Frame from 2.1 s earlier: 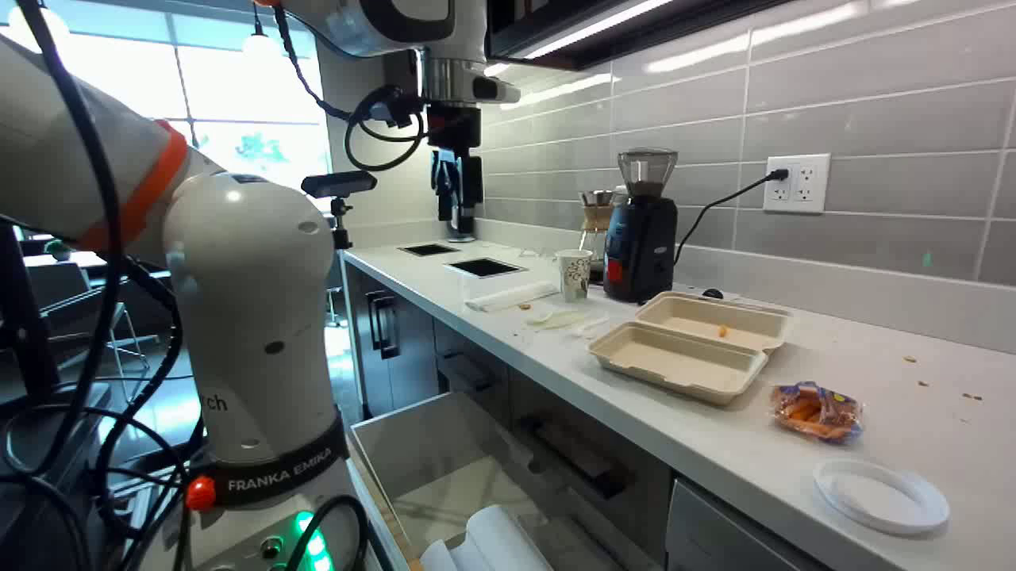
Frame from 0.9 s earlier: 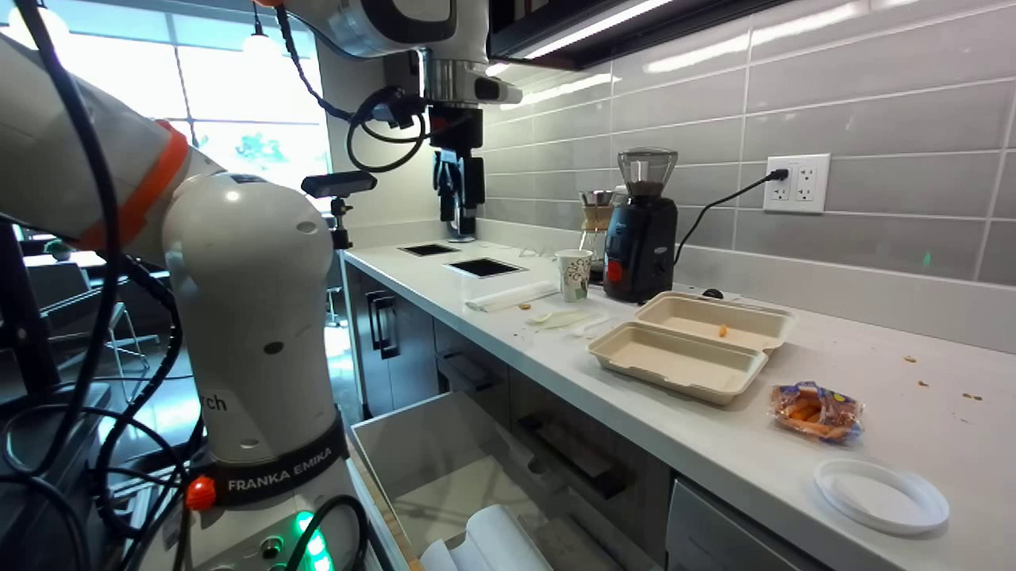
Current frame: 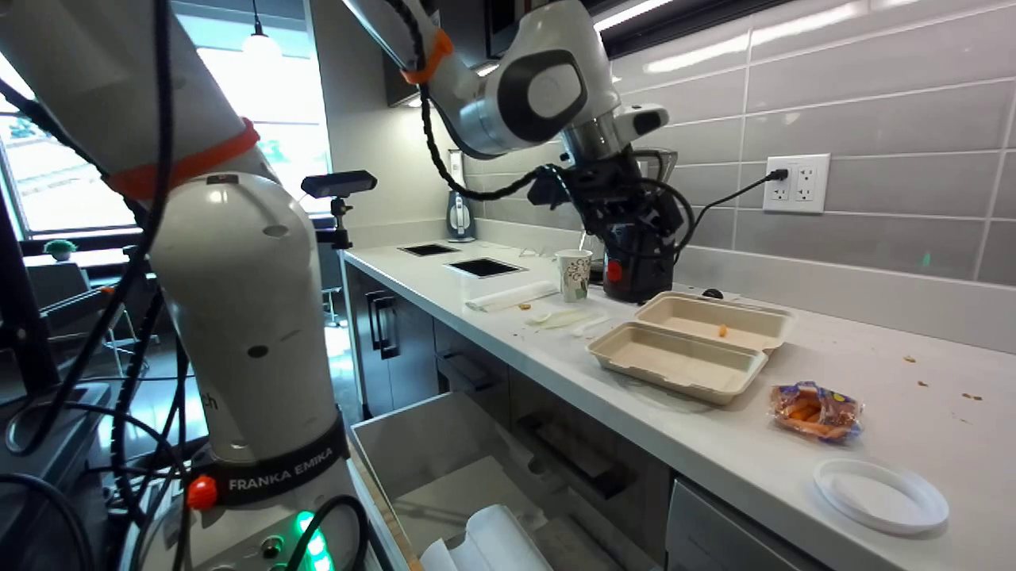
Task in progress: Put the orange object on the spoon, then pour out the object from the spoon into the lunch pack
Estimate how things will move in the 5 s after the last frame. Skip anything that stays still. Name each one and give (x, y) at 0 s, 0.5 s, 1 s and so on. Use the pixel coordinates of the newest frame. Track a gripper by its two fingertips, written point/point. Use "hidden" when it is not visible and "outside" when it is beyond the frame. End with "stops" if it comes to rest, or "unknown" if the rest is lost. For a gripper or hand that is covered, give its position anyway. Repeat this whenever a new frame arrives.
gripper: (666, 257)/(617, 256) (697, 273)/(647, 272) (699, 272)/(648, 271) (695, 268)/(643, 268) (691, 274)/(638, 272) (705, 289)/(652, 287) (720, 298)/(668, 297) (723, 303)/(672, 302) (731, 313)/(681, 312) (740, 319)/(691, 317) (730, 323)/(702, 322)

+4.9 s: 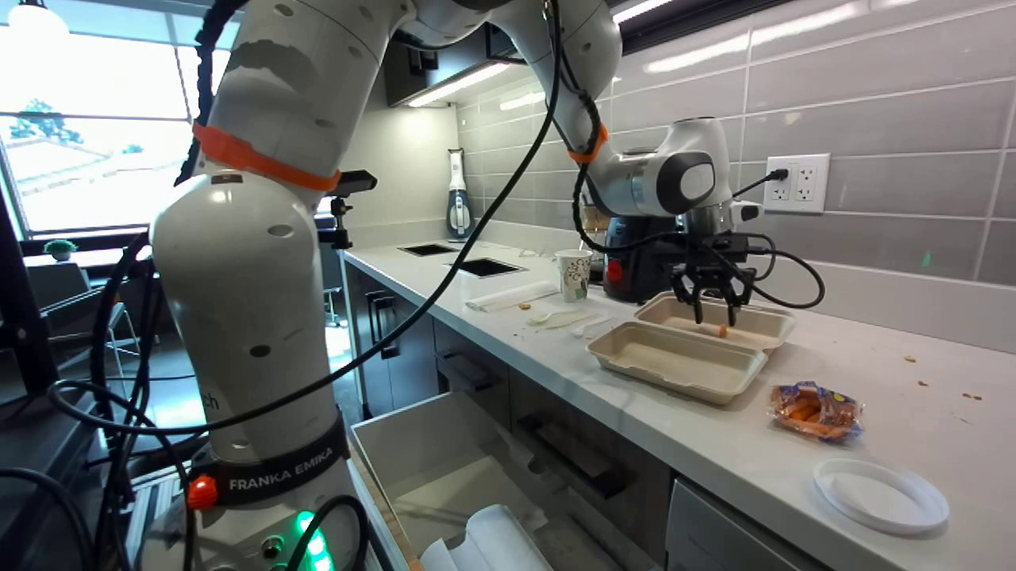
small orange snack piece: (722, 332) (722, 332) (721, 332) (720, 332) (719, 321) (715, 301) (677, 272) (622, 264) (591, 257) (575, 258) (551, 268)
gripper: (732, 323)/(700, 321) (732, 325)/(702, 324) (735, 329)/(708, 327) (724, 333)/(717, 332) (724, 328)/(719, 327) (721, 302)/(715, 302) (682, 273)/(677, 273) (622, 257)/(617, 257) (586, 256)/(582, 256) (582, 257)/(578, 258) (551, 267)/(547, 267)

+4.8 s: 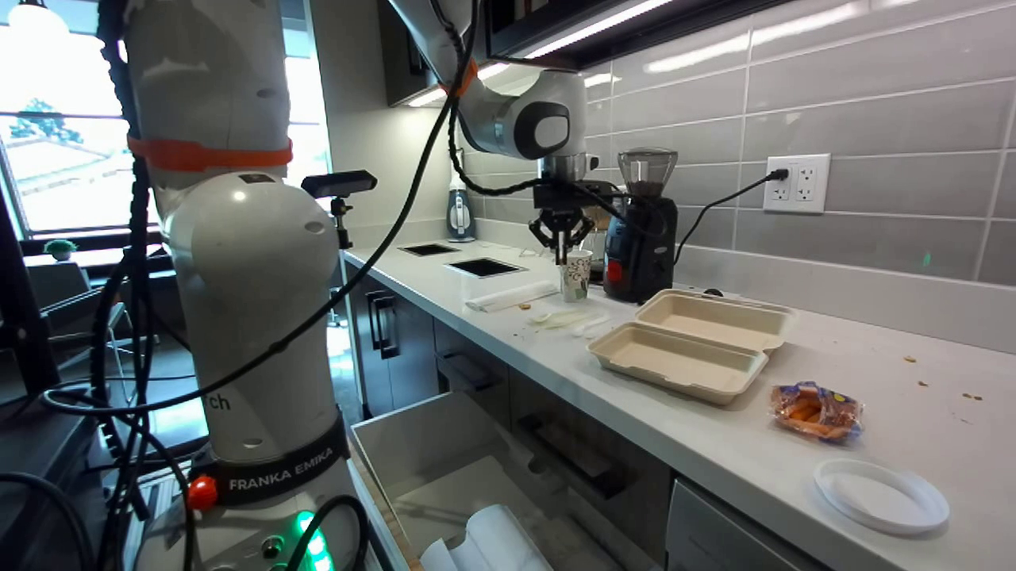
small orange snack piece: (560, 262) (537, 277) (531, 290) (533, 296) (535, 301) (538, 306) (538, 310) (539, 314) stops
gripper: (564, 263)/(559, 263) (539, 276)/(535, 277) (533, 292)/(529, 292) (536, 299)/(531, 300) (536, 306)/(532, 306) (541, 306)/(537, 307) (541, 310)/(537, 311) (542, 314)/(537, 314) (544, 315)/(537, 316) (556, 310)/(526, 314) (568, 295)/(528, 300)

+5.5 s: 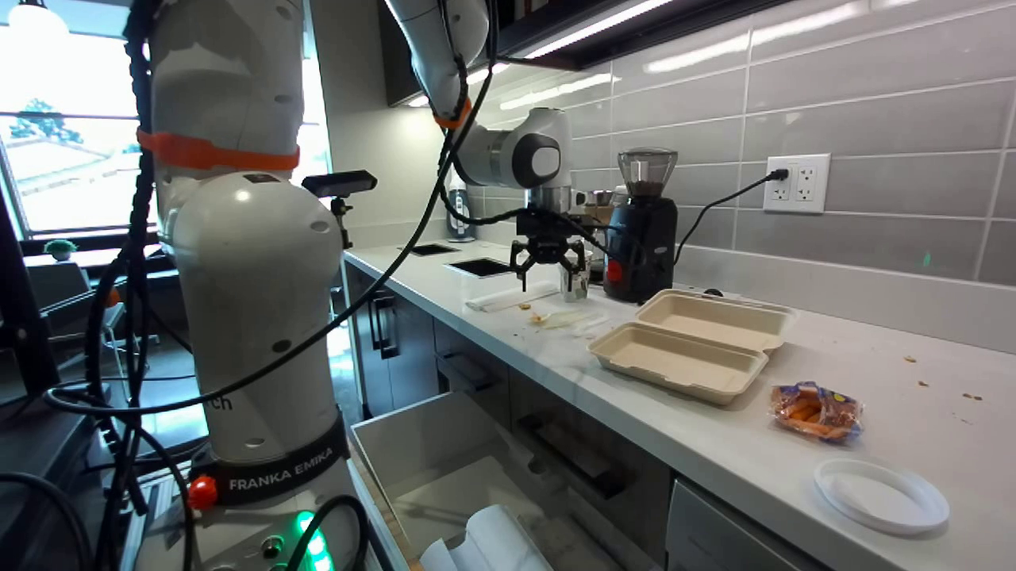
gripper: (568, 289)/(527, 290) (568, 292)/(528, 290) (573, 294)/(535, 289) (570, 298)/(534, 291) (569, 301)/(536, 294) (571, 305)/(538, 298) (572, 311)/(541, 304) (570, 312)/(543, 306) (568, 313)/(544, 307) stops

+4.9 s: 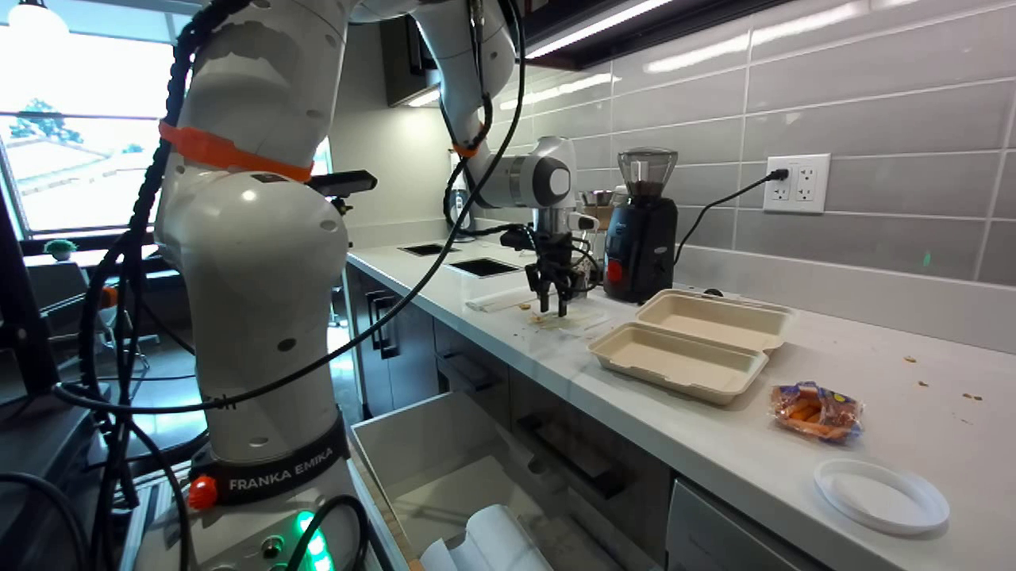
small orange snack piece: (537, 319) (537, 319) (537, 320) (538, 320) (540, 314) (545, 298) (547, 295) (550, 296) (563, 298) (588, 296) (621, 291)
cream plastic spoon: (554, 317) (554, 317) (554, 317) (554, 317) (556, 311) (561, 295) (563, 292) (566, 293) (581, 295) (607, 292) (642, 284)
gripper: (563, 315)/(546, 311) (559, 317)/(548, 314) (556, 316)/(551, 315) (555, 316)/(550, 315) (556, 311)/(550, 310) (562, 297)/(556, 296) (565, 295)/(559, 294) (564, 295)/(559, 294) (584, 301)/(579, 300) (610, 295)/(603, 294) (646, 289)/(639, 288)

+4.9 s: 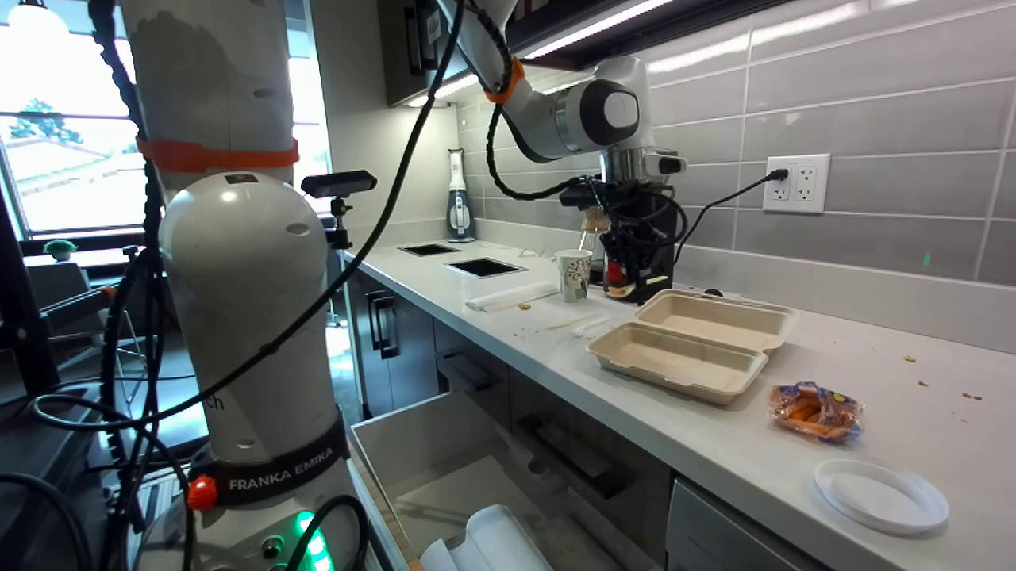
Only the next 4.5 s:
small orange snack piece: (618, 292) (644, 286) (675, 284) (695, 282) hidden hidden hidden hidden hidden hidden
cream plastic spoon: (638, 285) (666, 277) (695, 273) (714, 268) (717, 264) (710, 263) (688, 258) (653, 252) (618, 254) (585, 264)
gripper: (641, 289)/(635, 288) (671, 281)/(664, 280) (703, 278)/(696, 277) (722, 270)/(716, 269) (724, 266)/(717, 265) (717, 259)/(711, 258) (710, 254)/(704, 253) (649, 255)/(643, 253) (620, 258)/(615, 256) (588, 266)/(582, 264)

